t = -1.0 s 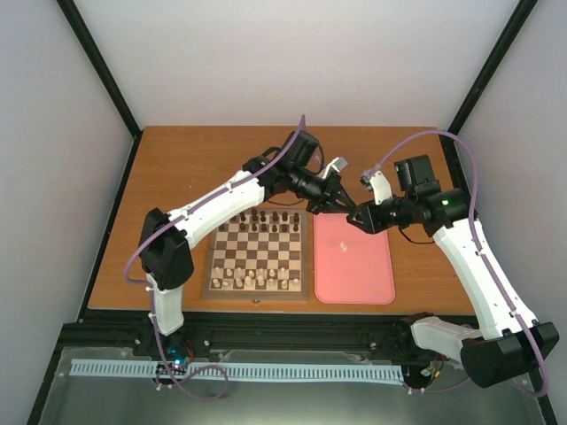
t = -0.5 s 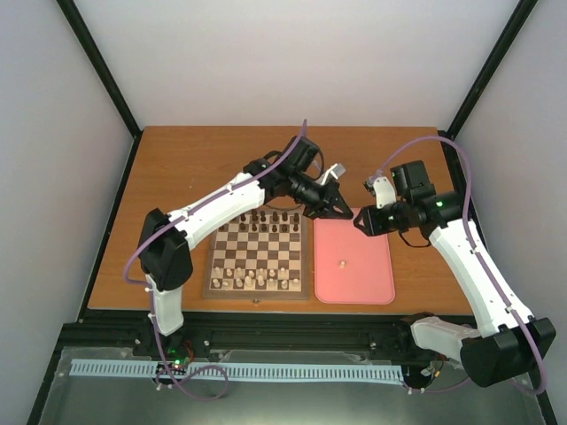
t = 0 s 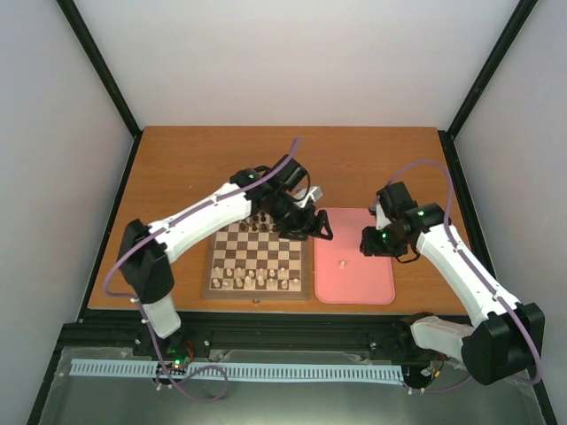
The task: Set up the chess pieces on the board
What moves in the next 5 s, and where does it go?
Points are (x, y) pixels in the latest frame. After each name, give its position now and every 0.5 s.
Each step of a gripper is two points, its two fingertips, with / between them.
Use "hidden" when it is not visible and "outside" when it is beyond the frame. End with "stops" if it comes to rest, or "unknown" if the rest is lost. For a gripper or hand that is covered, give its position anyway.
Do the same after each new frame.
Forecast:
white chess pawn: (342, 264) (342, 264) (342, 264) (342, 264) (342, 264) (342, 259) hidden hidden (292, 273) stops
robot's left gripper: (308, 240)/(332, 239) (265, 221)/(297, 227) (257, 228)/(289, 233) (256, 229)/(289, 235) (256, 231)/(288, 236) (255, 231)/(288, 237) (249, 224)/(282, 230) (226, 214)/(261, 219) stops
robot's right gripper: (361, 249)/(376, 250) (345, 265)/(361, 264) (340, 262)/(353, 261) (339, 263)/(348, 262) (340, 263)/(346, 263) (336, 254)/(340, 254) (302, 258)/(306, 257) (293, 267)/(297, 265) stops

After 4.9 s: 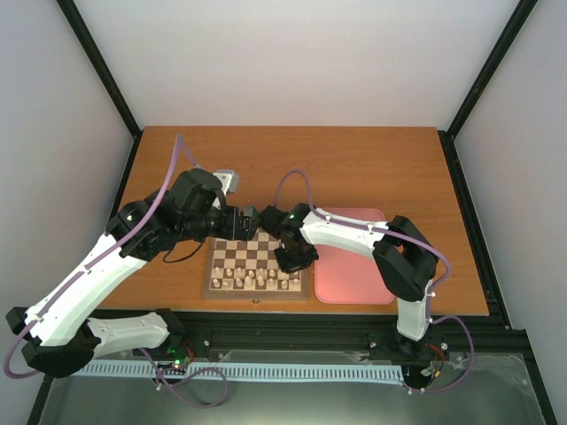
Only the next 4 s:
robot's left gripper: (226, 214)/(262, 219) (227, 215)/(262, 221) (230, 216)/(265, 221) (232, 216)/(267, 221) (233, 216)/(268, 221) (234, 216)/(270, 221) (238, 217)/(273, 222) (236, 193)/(273, 198) (187, 170)/(227, 166)
robot's right gripper: (292, 270)/(296, 269) (291, 271)/(295, 269) (290, 272)/(294, 271) (290, 273)/(294, 271) (291, 275)/(298, 273) (289, 275)/(302, 270) (290, 262)/(307, 256) (309, 225)/(344, 221) (335, 205)/(371, 204)

